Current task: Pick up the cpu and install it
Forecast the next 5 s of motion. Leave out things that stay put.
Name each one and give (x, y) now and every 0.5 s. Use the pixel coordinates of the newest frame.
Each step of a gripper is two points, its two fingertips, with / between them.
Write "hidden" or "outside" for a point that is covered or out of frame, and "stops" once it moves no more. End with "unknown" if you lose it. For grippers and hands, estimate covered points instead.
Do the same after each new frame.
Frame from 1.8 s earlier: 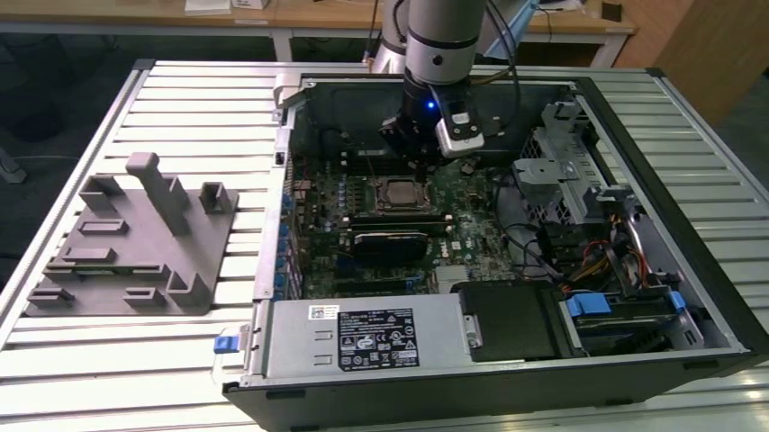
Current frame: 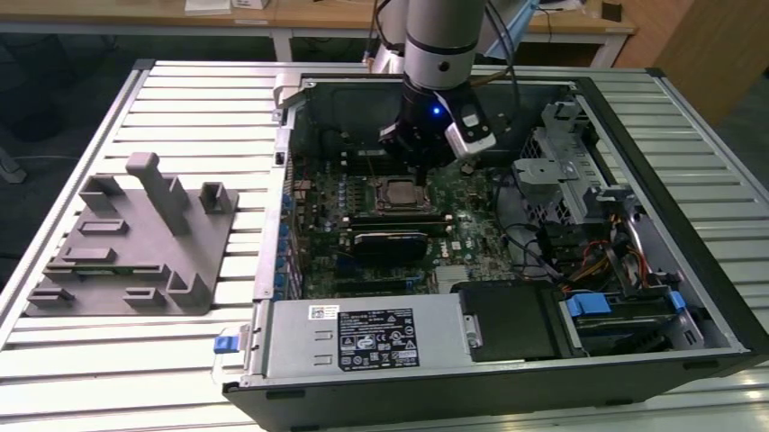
gripper: (419, 182)/(418, 182) (419, 183)/(418, 183) (415, 184)/(414, 184) (414, 183)/(414, 183) (412, 182)/(412, 182) (409, 183)/(409, 183) (406, 185)/(406, 185) (399, 187)/(399, 187) stops

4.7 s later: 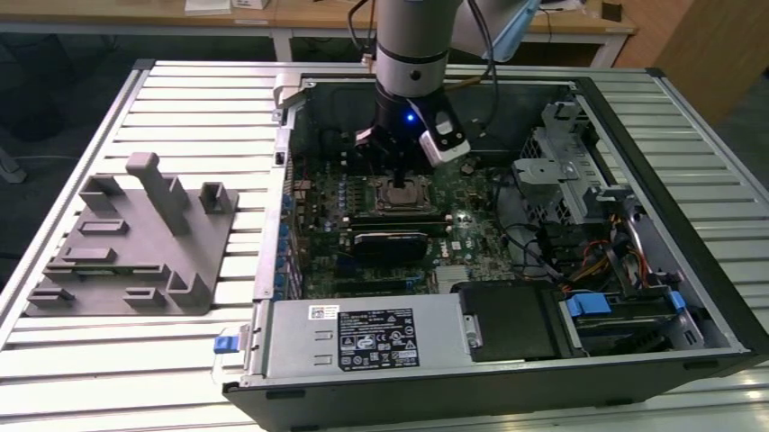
gripper: (398, 183)/(397, 183) (398, 183)/(397, 183) (398, 182)/(397, 182) (396, 182)/(396, 182) (386, 183)/(385, 183) (371, 183)/(371, 183) (364, 183)/(364, 183) (364, 183)/(364, 183) (364, 180)/(364, 180) (364, 175)/(364, 175) (365, 173)/(364, 173)

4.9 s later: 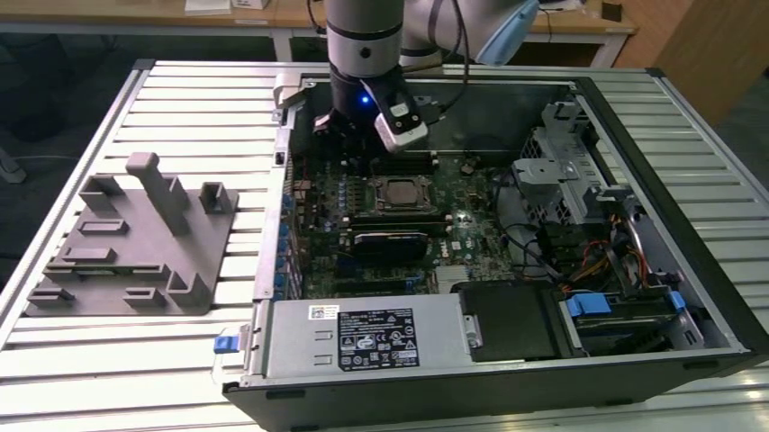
metal CPU socket lever: (365, 164) (365, 164) (365, 164) (366, 164) (367, 164) (368, 164) (369, 163) (377, 163) (388, 164) (394, 167) (396, 168)
gripper: (365, 173)/(364, 173) (364, 171)/(363, 171) (360, 168)/(359, 168) (357, 164)/(357, 164) (356, 157)/(355, 157) (355, 151)/(355, 151) (356, 150)/(356, 150) (367, 150)/(366, 150) (381, 150)/(381, 150) (388, 150)/(387, 150) (388, 150)/(387, 150)

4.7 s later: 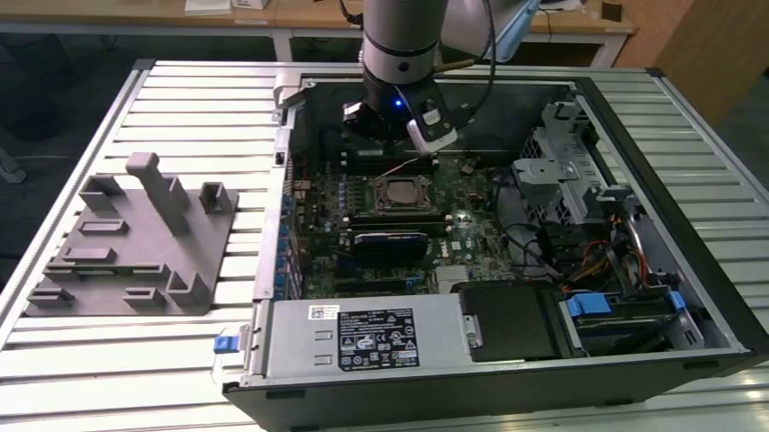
gripper: (388, 150)/(387, 150) (388, 150)/(388, 150) (392, 152)/(391, 152) (395, 154)/(394, 154) (397, 156)/(396, 156) (397, 161)/(397, 161) (398, 165)/(397, 165) stops

